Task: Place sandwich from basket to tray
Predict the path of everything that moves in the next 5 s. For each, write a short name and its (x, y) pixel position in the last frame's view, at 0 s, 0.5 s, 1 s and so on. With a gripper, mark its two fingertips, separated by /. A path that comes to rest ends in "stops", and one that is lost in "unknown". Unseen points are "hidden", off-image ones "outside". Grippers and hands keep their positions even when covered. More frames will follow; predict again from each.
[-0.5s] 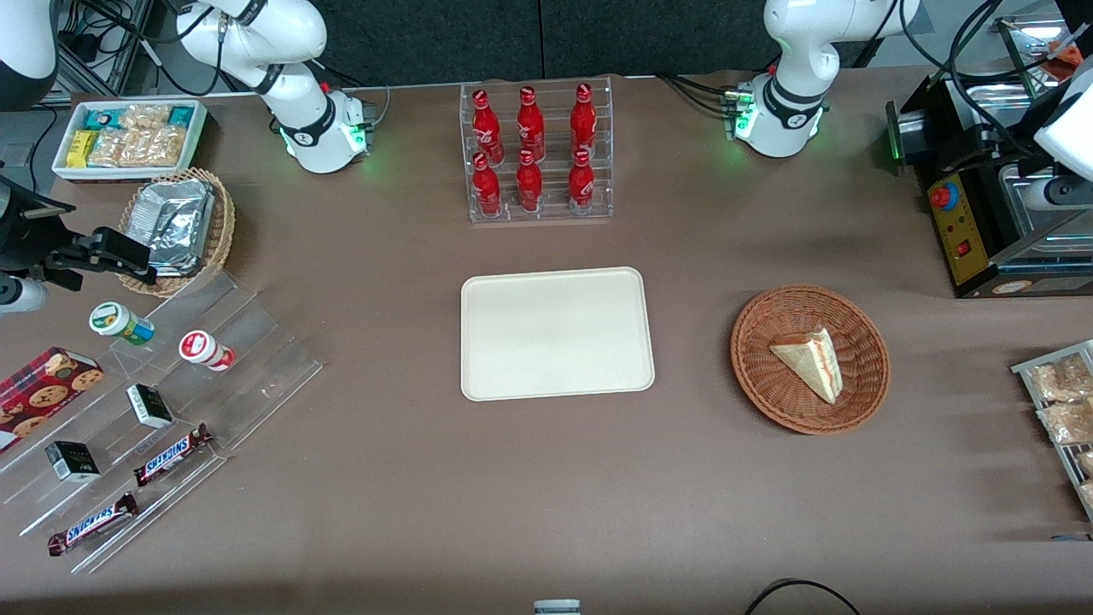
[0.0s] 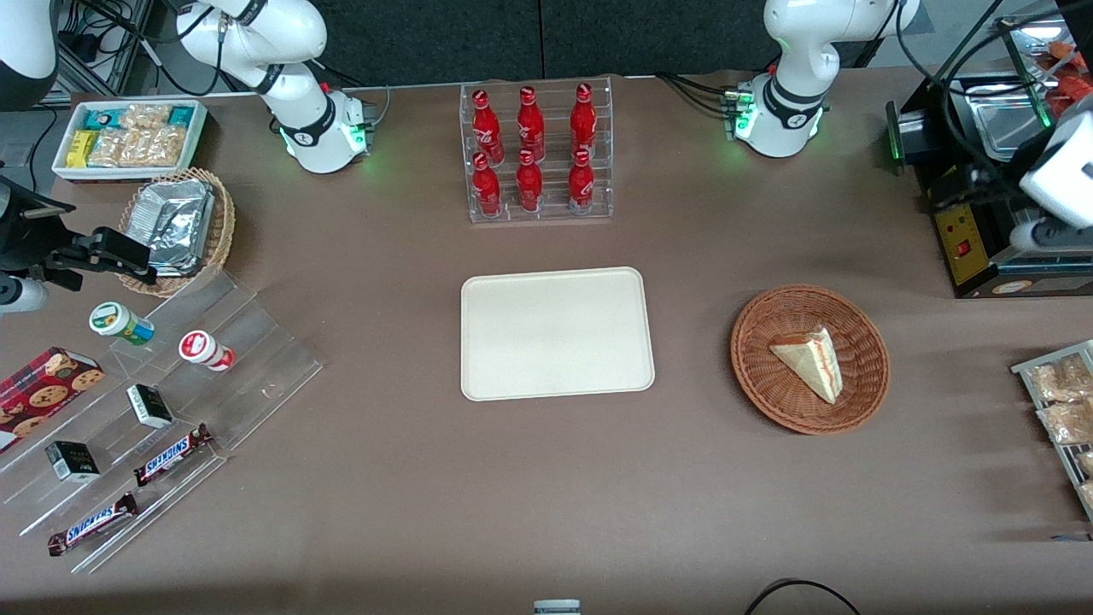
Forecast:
triangular sandwich: (813, 362) (813, 362) (813, 362) (813, 362) (813, 362) (813, 362) (779, 358) (731, 352) (683, 346) (608, 340) (569, 337)
gripper: (934, 208)/(1007, 205) (885, 281)/(945, 268) (826, 315)/(872, 291) (818, 334)/(855, 306) (808, 352)/(840, 323) (802, 362)/(831, 333) (809, 357)/(819, 347) (816, 346)/(823, 340) (687, 320)/(698, 316) (591, 314)/(602, 312) (563, 317)/(573, 316)

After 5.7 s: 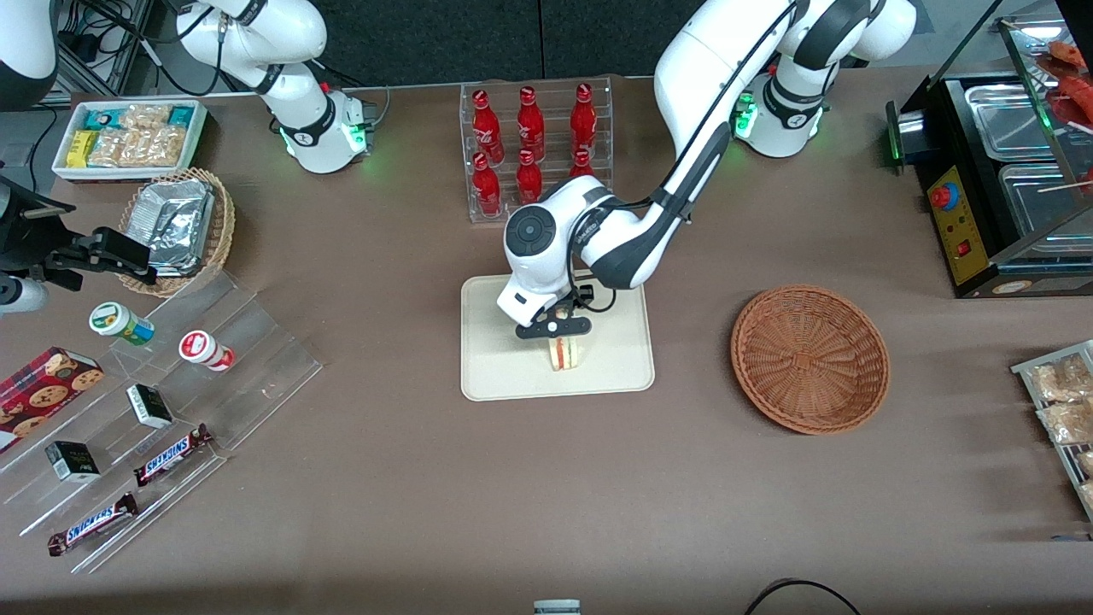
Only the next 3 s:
gripper: (552, 314)/(570, 312) (539, 320)/(584, 311) (643, 331)/(697, 309) (770, 321)/(830, 299) (899, 249)/(971, 239) (900, 204)/(972, 200) (908, 192)/(979, 190)

